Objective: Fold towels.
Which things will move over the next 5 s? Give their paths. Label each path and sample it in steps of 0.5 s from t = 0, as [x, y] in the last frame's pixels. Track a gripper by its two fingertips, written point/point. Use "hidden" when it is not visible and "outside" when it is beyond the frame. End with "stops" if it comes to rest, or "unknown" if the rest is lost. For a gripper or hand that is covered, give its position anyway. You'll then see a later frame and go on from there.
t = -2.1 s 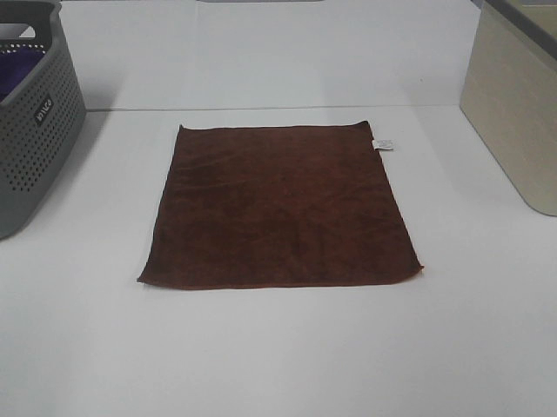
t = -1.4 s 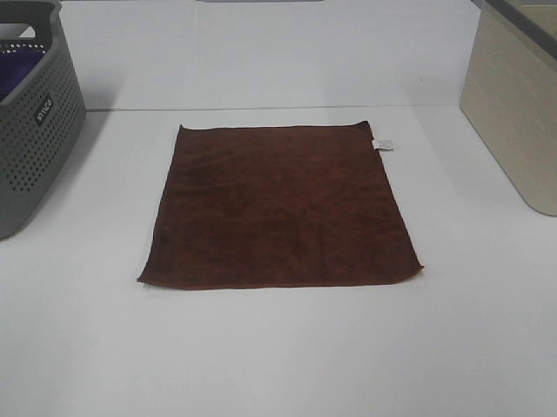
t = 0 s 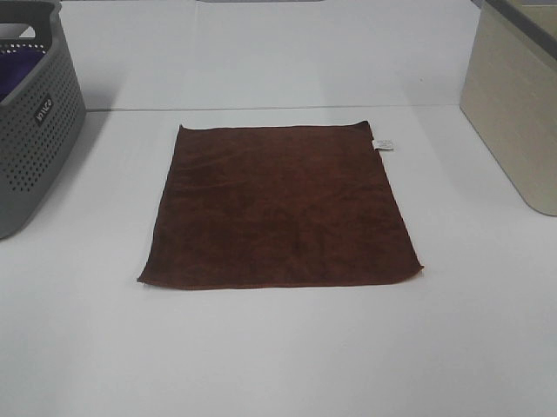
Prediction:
left gripper: outside outside outside outside outside outside outside [55, 202]/[23, 230] [118, 209]/[71, 240] [175, 228]/[128, 257] [204, 232]/[167, 253]
right gripper: outside outside outside outside outside outside outside [492, 189]/[535, 214] [445, 202]/[488, 227] [421, 223]/[461, 247] [393, 232]/[424, 251]

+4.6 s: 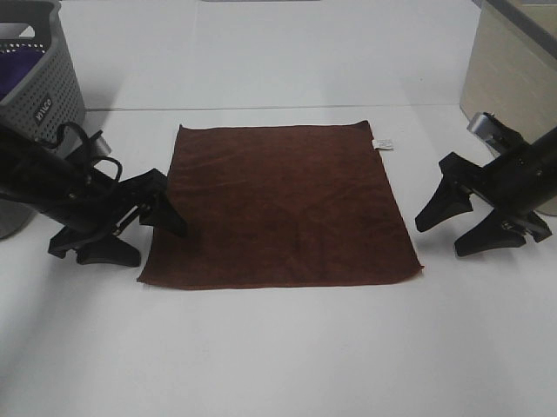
brown towel: [279, 209] [283, 209] [285, 208] [276, 231] [268, 248] [269, 223] [268, 198] stops
left gripper: [185, 232]/[139, 261] [208, 232]/[174, 251] [202, 245]/[189, 253] [177, 283]/[170, 289] [160, 307]/[152, 314] [170, 250]/[162, 256] [179, 171]/[169, 176] [190, 166]/[169, 170] [197, 155]/[162, 161] [190, 158]/[143, 172] [185, 178]/[148, 191]
right gripper: [418, 228]/[457, 252] [386, 233]/[415, 251] [382, 245]/[392, 253] [392, 278]/[398, 283] [400, 294]/[405, 299] [390, 228]/[395, 233] [371, 152]/[378, 157] [365, 156]/[375, 164] [355, 156]/[379, 173] [360, 158]/[403, 182] [372, 164]/[419, 185]

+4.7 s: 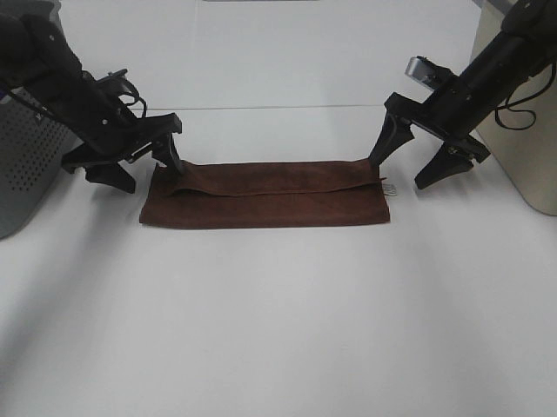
brown towel: [266, 195] [267, 195] [227, 192] [206, 186] [245, 189] [255, 192] [255, 190] [255, 189] [265, 188] [289, 184] [302, 181]
left gripper: [181, 171]/[134, 189] [189, 183]/[160, 193] [146, 174]/[133, 179] [149, 152]/[143, 156] [254, 154]/[242, 163] [306, 148]/[271, 173] [244, 117]/[203, 136] [200, 104]/[155, 118] [185, 108]/[139, 122] [183, 110]/[137, 122] [182, 112]/[135, 123]
right gripper: [371, 162]/[418, 185] [372, 165]/[421, 185] [373, 166]/[421, 185] [372, 164]/[419, 184] [372, 164]/[419, 184] [367, 164]/[414, 185] [293, 157]/[338, 183] [235, 156]/[281, 182] [224, 159]/[273, 181] [260, 156]/[304, 181] [279, 147]/[321, 174]

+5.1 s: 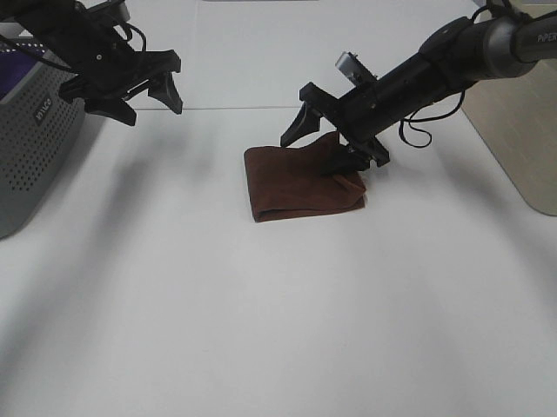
brown towel: [304, 180] [307, 178] [323, 176] [327, 175] stops
left gripper: [181, 112]/[135, 123] [181, 112]/[135, 123] [181, 112]/[134, 123] [181, 112]/[134, 123] [180, 113]/[134, 123] [159, 91]/[110, 99] [121, 50]/[65, 54] outside outside outside outside
right gripper: [282, 144]/[324, 171] [298, 144]/[340, 169] [322, 137]/[362, 162] [329, 143]/[372, 163] [334, 151]/[380, 166] [351, 118]/[401, 131] [388, 41]/[445, 56] [460, 32]/[525, 37] [524, 165]/[555, 187] outside outside

